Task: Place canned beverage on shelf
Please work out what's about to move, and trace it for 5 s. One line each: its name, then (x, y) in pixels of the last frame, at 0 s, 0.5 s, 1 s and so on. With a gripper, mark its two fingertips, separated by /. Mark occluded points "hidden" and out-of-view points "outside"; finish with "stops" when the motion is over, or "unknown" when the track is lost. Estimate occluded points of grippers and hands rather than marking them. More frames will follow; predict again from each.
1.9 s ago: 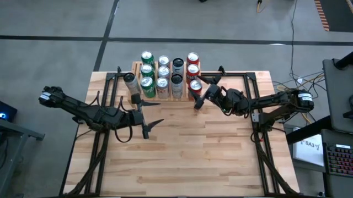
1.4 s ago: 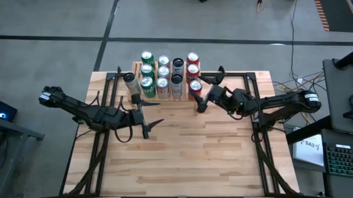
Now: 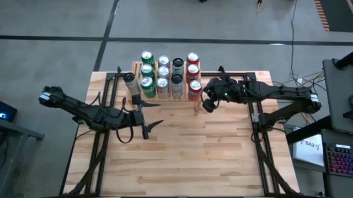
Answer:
robot's right gripper: (203, 90)/(203, 90) (200, 94)/(200, 94) (200, 90)/(200, 90) (199, 91)/(199, 91) (200, 89)/(200, 89) (191, 82)/(191, 82) (188, 80)/(188, 80) (189, 82)/(189, 82) stops

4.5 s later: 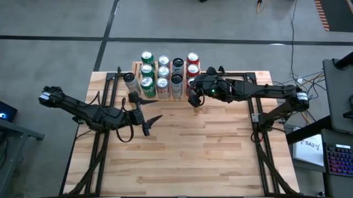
robot's right gripper: (190, 83)/(190, 83) (191, 84)/(191, 84) (191, 82)/(191, 82) (198, 91)/(198, 91) (195, 88)/(195, 88) (190, 86)/(190, 86) stops

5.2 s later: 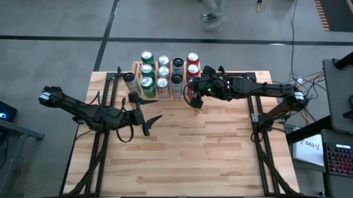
robot's left gripper: (158, 101)/(162, 114) (158, 100)/(162, 113) (158, 100)/(162, 113) (158, 100)/(162, 113) (157, 100)/(162, 113) (152, 94)/(156, 108) (152, 87)/(153, 93) (159, 88)/(159, 88) (161, 84)/(161, 84) stops
robot's right gripper: (190, 85)/(190, 85) (190, 81)/(190, 81) (207, 81)/(207, 81) (207, 83)/(207, 83) (203, 80)/(204, 80) (200, 87)/(200, 87) stops

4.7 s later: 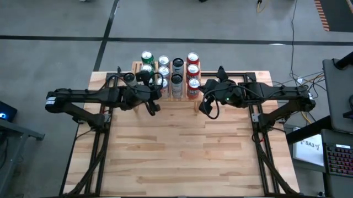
robot's left gripper: (163, 85)/(163, 85) (163, 85)/(163, 85) (163, 85)/(163, 85) (146, 81)/(146, 81) (143, 93)/(143, 93) (145, 114)/(145, 114) (138, 129)/(138, 129) (134, 126)/(134, 126) (125, 119)/(125, 119) (130, 121)/(130, 121) (136, 125)/(136, 125)
robot's right gripper: (198, 88)/(198, 88) (198, 88)/(198, 88) (198, 88)/(198, 88) (198, 88)/(198, 88) (198, 92)/(198, 92) (193, 110)/(193, 110) (189, 131)/(189, 131) (201, 129)/(201, 129) (221, 113)/(221, 113) (230, 110)/(230, 110) (224, 111)/(224, 111)

